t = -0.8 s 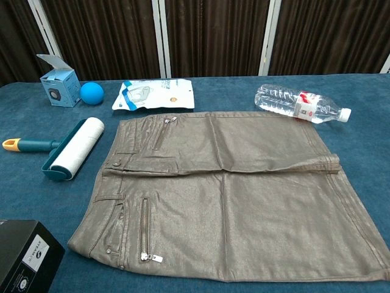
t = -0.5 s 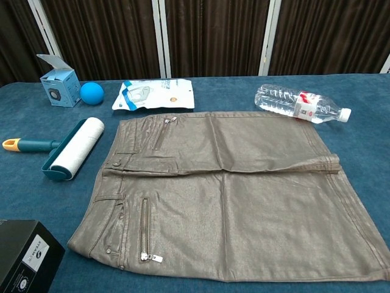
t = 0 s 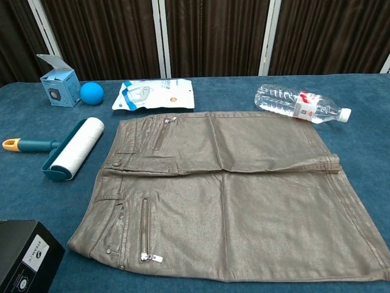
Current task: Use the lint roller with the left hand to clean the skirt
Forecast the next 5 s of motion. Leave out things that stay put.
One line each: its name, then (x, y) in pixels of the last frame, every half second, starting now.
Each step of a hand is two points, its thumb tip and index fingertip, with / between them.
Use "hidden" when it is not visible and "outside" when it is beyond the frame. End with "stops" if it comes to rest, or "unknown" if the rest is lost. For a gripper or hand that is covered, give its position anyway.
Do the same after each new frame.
teal lint roller with white roll: (66, 148) (66, 148) (66, 148) (66, 148) (66, 149) (74, 135) (97, 118) (119, 130) (143, 147) (185, 163) (216, 175)
left robot hand: outside (37, 146)/(51, 123) (45, 153)/(60, 131) (48, 154)/(60, 137) (48, 153)/(57, 141) (53, 139)/(62, 128) (74, 115)/(84, 106) (96, 122)/(107, 114) (121, 136)/(132, 129) (163, 150)/(175, 143) (194, 162)/(206, 154)

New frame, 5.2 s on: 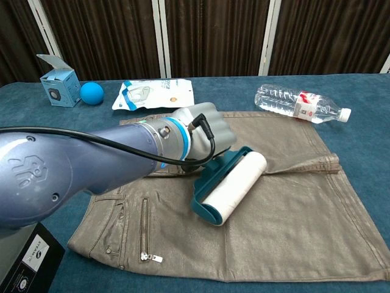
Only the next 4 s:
teal lint roller with white roll: (222, 179) (160, 150) (123, 134) (166, 152) (207, 169) (183, 160) (127, 142) (94, 141) (79, 143)
left robot hand: (200, 166)/(212, 157) (138, 140)/(149, 132) (102, 127)/(113, 118) (144, 144)/(155, 134) (183, 160)/(196, 148) (160, 152)/(172, 139) (106, 139)/(118, 127) (73, 139)/(85, 128) (54, 145)/(68, 132)

